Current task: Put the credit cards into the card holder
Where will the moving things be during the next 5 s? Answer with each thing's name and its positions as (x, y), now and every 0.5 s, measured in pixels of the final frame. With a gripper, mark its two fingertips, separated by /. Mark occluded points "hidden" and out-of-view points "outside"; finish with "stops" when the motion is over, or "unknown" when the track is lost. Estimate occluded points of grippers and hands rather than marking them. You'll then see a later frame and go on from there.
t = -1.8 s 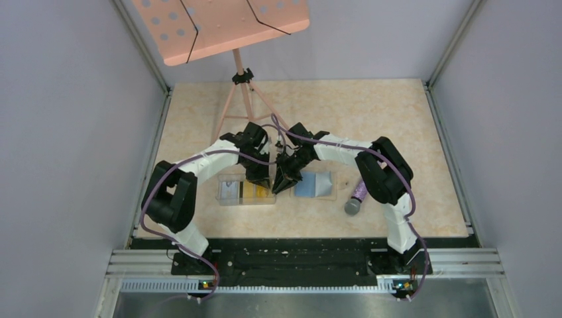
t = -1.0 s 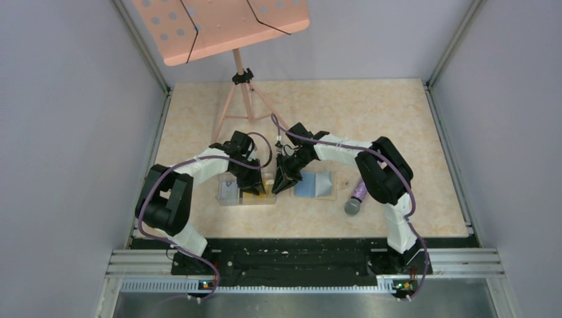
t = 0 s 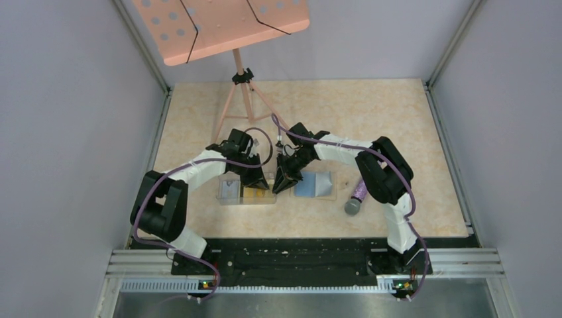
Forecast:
robot's left gripper: (268, 187)/(268, 187) (254, 191)/(260, 190) (258, 193)/(263, 192) (260, 192)/(260, 192) (260, 192)/(262, 192) (260, 192)/(260, 192) (260, 192)/(261, 192) (261, 192)/(261, 193) (261, 193)/(261, 193) (264, 189)/(264, 189) (269, 186)/(270, 186)

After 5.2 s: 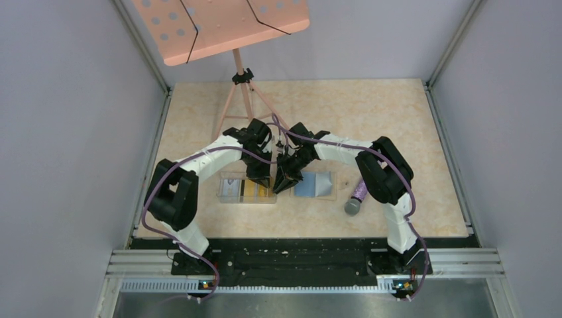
gold credit card: (258, 187) (258, 187) (258, 187) (258, 187) (259, 187) (262, 187) (264, 186) (266, 185) (268, 184) stops
clear plastic card box: (248, 188) (248, 188) (248, 188) (248, 188) (249, 188) (252, 188) (254, 186) (257, 185) stops
robot's left gripper: (268, 186)/(269, 186) (257, 186)/(266, 186) (254, 188)/(264, 188) (251, 184)/(260, 181) (249, 189)/(257, 185) (253, 188)/(259, 185) (259, 188)/(265, 186) (269, 190)/(269, 190) (267, 188)/(267, 188) (270, 184)/(270, 184) (274, 182)/(274, 182)
robot's right gripper: (274, 193)/(275, 193) (274, 193)/(275, 193) (273, 191)/(278, 193) (268, 171)/(274, 170) (272, 186)/(272, 186) (273, 186)/(273, 186) (273, 185)/(273, 185) (279, 167)/(279, 167) (286, 172)/(286, 172) stops

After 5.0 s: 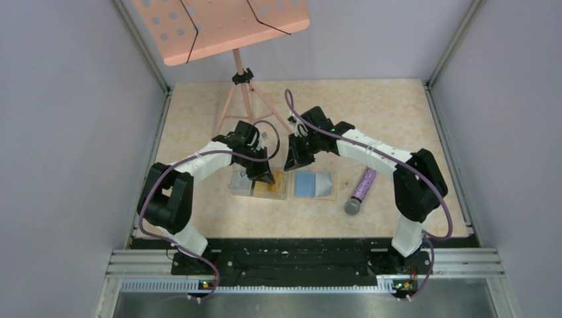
gold credit card: (269, 181) (272, 173) (275, 165) (278, 158) (280, 156) (286, 159) (308, 171) (323, 184) (323, 184) stops
clear plastic card box: (258, 183) (258, 182) (258, 182) (258, 182) (258, 182) (258, 182) (258, 182) (256, 182) (247, 182) stops
robot's left gripper: (274, 182)/(274, 182) (266, 173)/(266, 173) (268, 165)/(268, 165) (271, 159)/(271, 159) (273, 159)/(273, 159) (274, 162)/(276, 161) (293, 172)/(295, 171) (291, 183)/(293, 183) (282, 184)/(284, 184) (287, 188)/(289, 188) (289, 189)/(290, 189)
robot's right gripper: (285, 169)/(285, 169) (284, 167)/(289, 167) (281, 165)/(290, 171) (279, 157)/(283, 164) (283, 155)/(283, 156) (287, 160)/(287, 160) (320, 167)/(320, 167) (326, 184)/(326, 184) (325, 183)/(325, 183) (322, 183)/(322, 183) (320, 184)/(320, 184)

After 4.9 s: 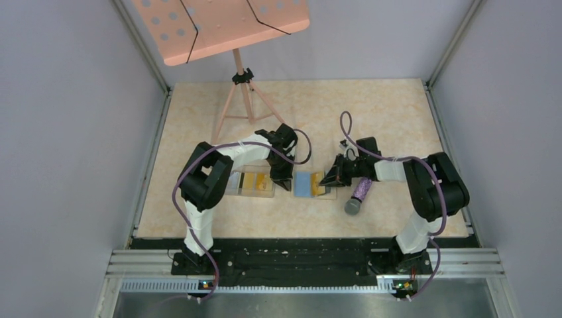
robot's left gripper: (289, 189)/(290, 189) (289, 189)/(290, 189) (290, 190)/(290, 190) (290, 190)/(290, 190) (291, 193)/(291, 193) (291, 194)/(291, 194) (293, 192)/(293, 192) (295, 191)/(295, 191) (296, 191)/(296, 191) (293, 189)/(294, 189) (297, 181)/(303, 180)
robot's right gripper: (320, 184)/(320, 184) (317, 184)/(317, 184) (313, 187)/(313, 187) (312, 186)/(312, 186) (310, 184)/(310, 184) (309, 185)/(314, 187) (307, 184)/(320, 187) (309, 180)/(323, 183) (308, 188)/(316, 189) stops

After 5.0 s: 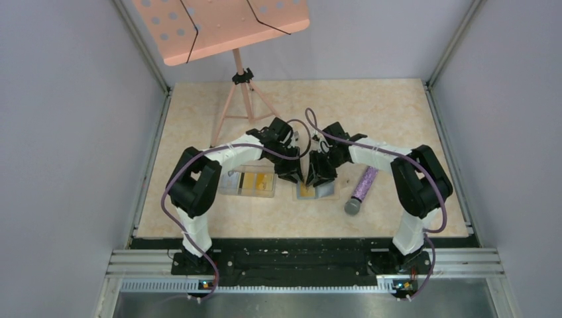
robot's left gripper: (297, 181)/(303, 180) (298, 184)/(305, 182) (297, 187)/(304, 185) (295, 181)/(303, 180) (296, 184)/(304, 183) (302, 185)/(304, 184) (301, 180)/(301, 180) (308, 179)/(315, 178) (321, 187)/(328, 185) (311, 168)/(316, 165) (267, 167)/(272, 163)
robot's right gripper: (307, 185)/(313, 186) (311, 190)/(315, 191) (312, 192)/(314, 192) (312, 192)/(313, 193) (312, 193)/(313, 193) (312, 193)/(312, 193) (311, 188)/(312, 188) (320, 171)/(321, 171) (325, 168)/(327, 168) (316, 168)/(320, 170) (281, 171)/(289, 172)

